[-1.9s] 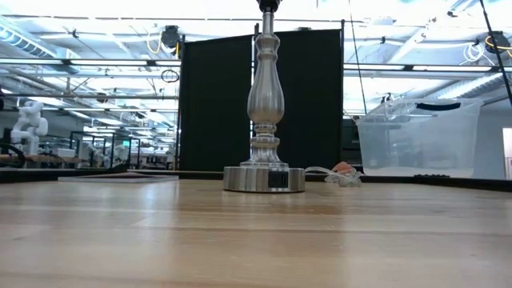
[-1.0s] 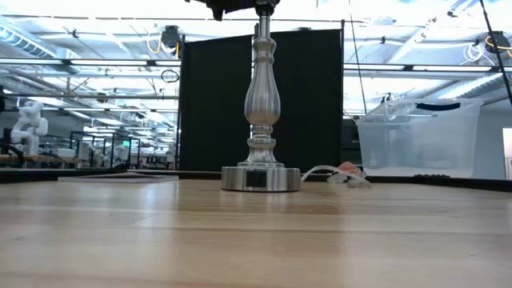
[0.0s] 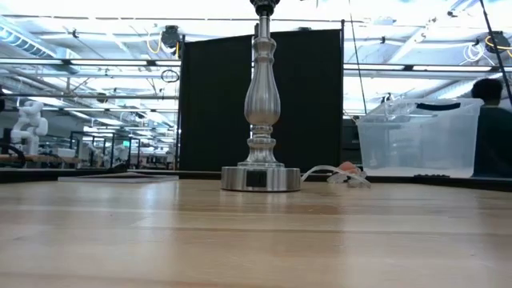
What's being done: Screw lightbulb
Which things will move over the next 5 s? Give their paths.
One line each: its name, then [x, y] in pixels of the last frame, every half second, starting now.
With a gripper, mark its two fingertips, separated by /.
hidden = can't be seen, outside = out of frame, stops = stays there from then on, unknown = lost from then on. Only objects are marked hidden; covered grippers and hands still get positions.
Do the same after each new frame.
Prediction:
silver table lamp with cord: [262, 113] [262, 113] [251, 112] [238, 112] stops
left gripper: outside outside outside outside outside [248, 1]/[235, 7] outside [213, 0]/[222, 6] outside outside outside

